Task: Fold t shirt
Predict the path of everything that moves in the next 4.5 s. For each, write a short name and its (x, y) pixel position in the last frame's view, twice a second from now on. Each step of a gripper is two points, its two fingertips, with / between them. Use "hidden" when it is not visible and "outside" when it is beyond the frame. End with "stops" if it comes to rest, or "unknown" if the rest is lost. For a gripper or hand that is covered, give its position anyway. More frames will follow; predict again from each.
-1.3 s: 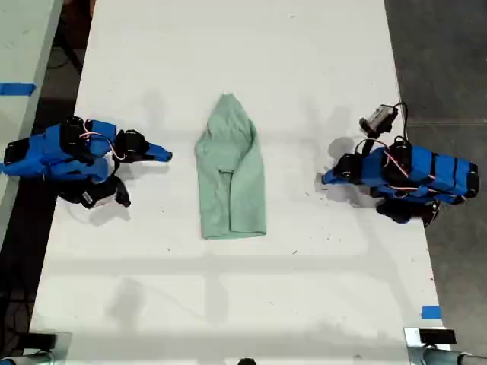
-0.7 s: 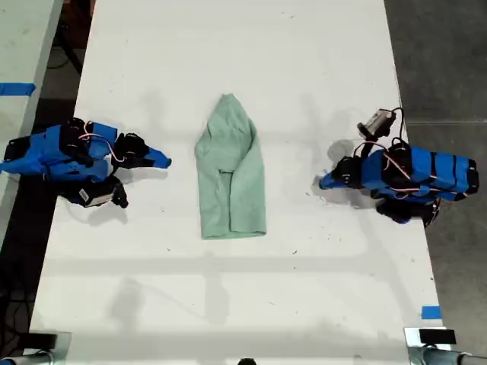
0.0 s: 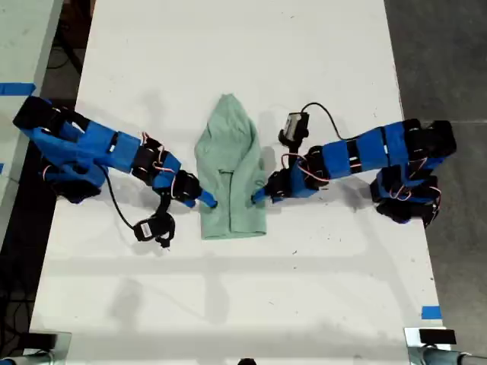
green t-shirt: (231, 173) (231, 173) (226, 174) (231, 150) (234, 131) stops
robot's left gripper: (202, 206)/(214, 206) (212, 216)/(213, 216) (212, 209)/(213, 209) (216, 123)/(220, 121) (197, 68)/(212, 58) (148, 50)/(150, 48) (154, 160)/(154, 160) (166, 188)/(167, 188) stops
robot's right gripper: (268, 196)/(281, 198) (250, 202)/(253, 202) (238, 200)/(240, 200) (241, 126)/(251, 131) (289, 74)/(302, 90) (330, 102)/(332, 103) (327, 182)/(329, 182) (329, 201)/(333, 201) stops

